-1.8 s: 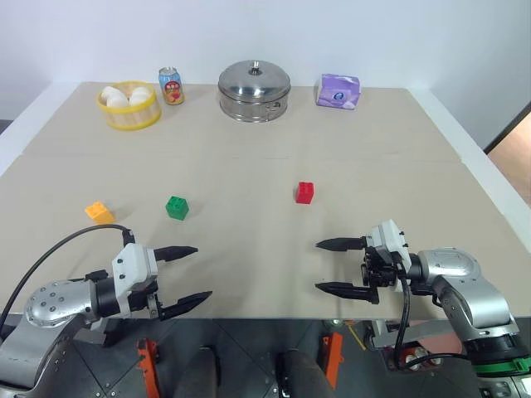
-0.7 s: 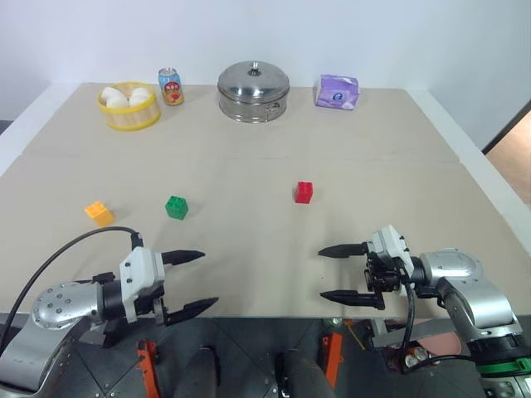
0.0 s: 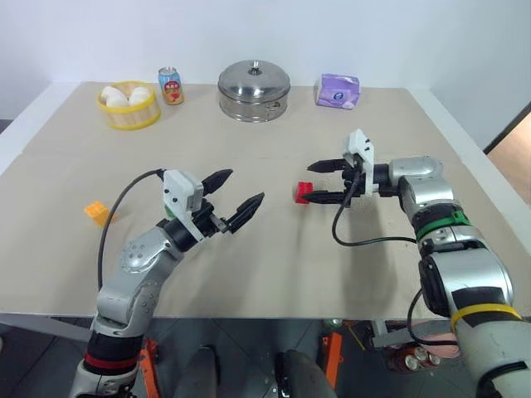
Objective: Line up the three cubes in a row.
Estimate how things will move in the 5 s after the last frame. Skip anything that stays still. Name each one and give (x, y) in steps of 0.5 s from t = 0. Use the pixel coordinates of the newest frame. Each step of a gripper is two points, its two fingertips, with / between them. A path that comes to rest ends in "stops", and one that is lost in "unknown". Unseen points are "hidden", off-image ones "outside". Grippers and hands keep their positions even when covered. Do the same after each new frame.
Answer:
red cube: (304, 192) (304, 192) (304, 192) (304, 192) (304, 192) (310, 219) (310, 242) (308, 249) stops
left gripper: (232, 170)/(264, 193) (230, 168)/(263, 190) (230, 166)/(263, 188) (231, 163)/(265, 185) (231, 163)/(265, 183) (230, 205)/(251, 242) (229, 225)/(240, 269) (230, 220)/(242, 263) (231, 218)/(243, 262) (216, 202)/(235, 238) (156, 187)/(196, 199)
right gripper: (307, 168)/(301, 197) (300, 176)/(291, 203) (301, 174)/(292, 201) (304, 173)/(293, 201) (303, 183)/(296, 198) (305, 208)/(303, 228) (304, 231)/(303, 254) (302, 237)/(301, 259) (299, 234)/(301, 264) (297, 209)/(300, 248) (282, 179)/(279, 218)

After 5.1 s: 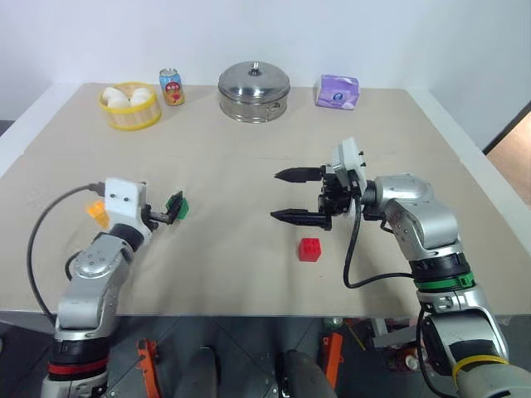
green cube: (177, 207) (177, 207) (212, 224) (247, 234) (257, 247) stops
left gripper: (137, 187)/(182, 192) (154, 198)/(190, 203) (205, 218)/(225, 230) (247, 226)/(257, 245) (257, 238)/(265, 258) (260, 240)/(268, 259) (263, 238)/(270, 271) (266, 221)/(273, 258) (208, 207)/(228, 228) (132, 216)/(164, 212) (76, 221)/(115, 201)
right gripper: (275, 176)/(270, 214) (272, 175)/(267, 213) (292, 195)/(294, 234) (308, 210)/(310, 250) (314, 203)/(313, 243) (314, 202)/(312, 242) (313, 200)/(311, 241) (308, 190)/(309, 233) (287, 176)/(289, 218) (265, 164)/(267, 205) (249, 156)/(253, 196)

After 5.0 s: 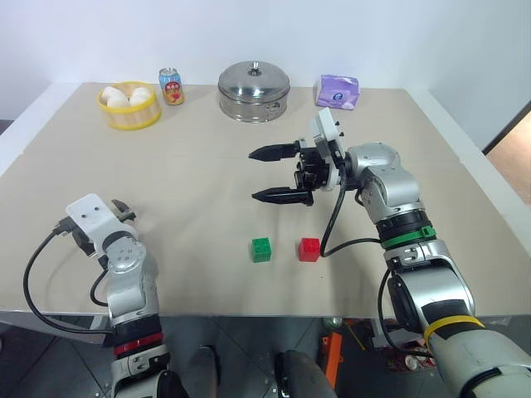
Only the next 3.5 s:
yellow cube: hidden hidden hidden (209, 233) (213, 252) (211, 254) stops
left gripper: (73, 221)/(113, 200) (118, 221)/(148, 212) (164, 221)/(184, 224) (206, 228)/(217, 243) (212, 244)/(219, 263) (210, 246)/(216, 265) (212, 243)/(215, 272) (215, 241)/(217, 276)
right gripper: (248, 156)/(251, 196) (264, 162)/(269, 203) (281, 169)/(286, 210) (294, 181)/(300, 223) (303, 196)/(306, 236) stops

